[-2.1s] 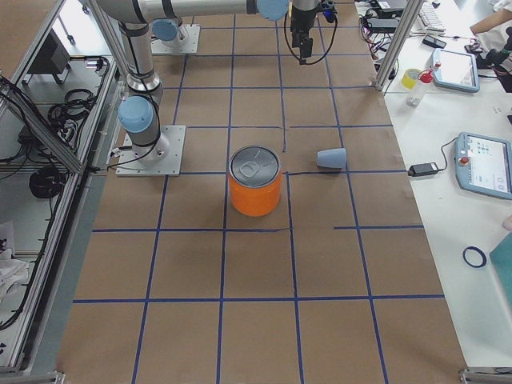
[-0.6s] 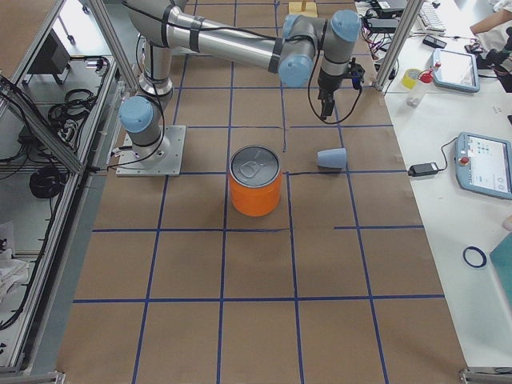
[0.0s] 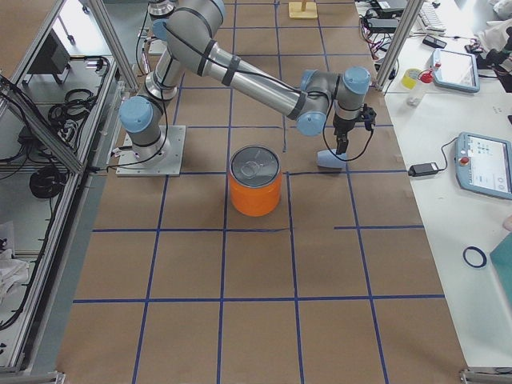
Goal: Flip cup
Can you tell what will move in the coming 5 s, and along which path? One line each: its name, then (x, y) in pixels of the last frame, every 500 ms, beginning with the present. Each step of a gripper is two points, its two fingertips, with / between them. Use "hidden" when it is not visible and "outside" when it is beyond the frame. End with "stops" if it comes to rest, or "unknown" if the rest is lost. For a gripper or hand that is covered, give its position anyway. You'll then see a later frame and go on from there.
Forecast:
light blue cup: (332, 158) (332, 158) (333, 157) (331, 148) (319, 116) (307, 85) (297, 78) (288, 70) stops
robot's right gripper: (337, 136)/(338, 154) (337, 147)/(339, 164) (336, 151)/(338, 167) (339, 145)/(342, 160) (328, 104)/(337, 116) (306, 79)/(318, 87) (290, 64)/(305, 69) (278, 66)/(293, 65) (277, 70)/(292, 70) (278, 72)/(293, 71) (279, 64)/(297, 65)

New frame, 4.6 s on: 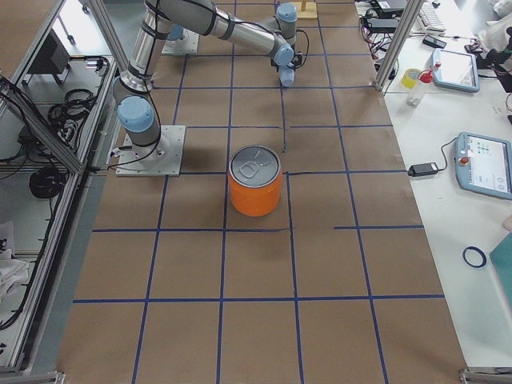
light blue cup: (286, 74) (288, 71) (289, 68) (288, 68) (288, 68) (288, 68) (288, 68) (290, 66) (292, 63) (295, 60) (299, 48)
robot's left gripper: outside outside outside outside (283, 6)/(287, 10) (289, 27)/(292, 29) (295, 50)/(297, 51) (294, 63)/(295, 65) (295, 65)/(296, 66) (302, 58)/(303, 58) (307, 47)/(307, 48)
robot's right gripper: (278, 71)/(293, 71) (280, 63)/(298, 64) (284, 56)/(303, 61) (281, 52)/(299, 63) (278, 45)/(292, 59) (276, 42)/(286, 57) (283, 42)/(289, 57) stops

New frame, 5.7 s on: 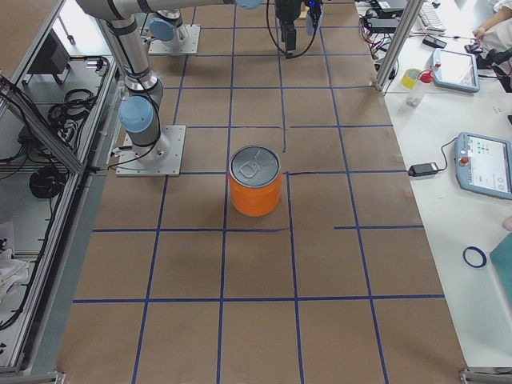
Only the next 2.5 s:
light blue cup: (313, 23) (309, 28) (307, 32) stops
robot's left gripper: (320, 25)/(320, 26) (317, 31)/(317, 32) (314, 33)/(314, 34) (311, 21)/(314, 30) outside/(301, 3) outside

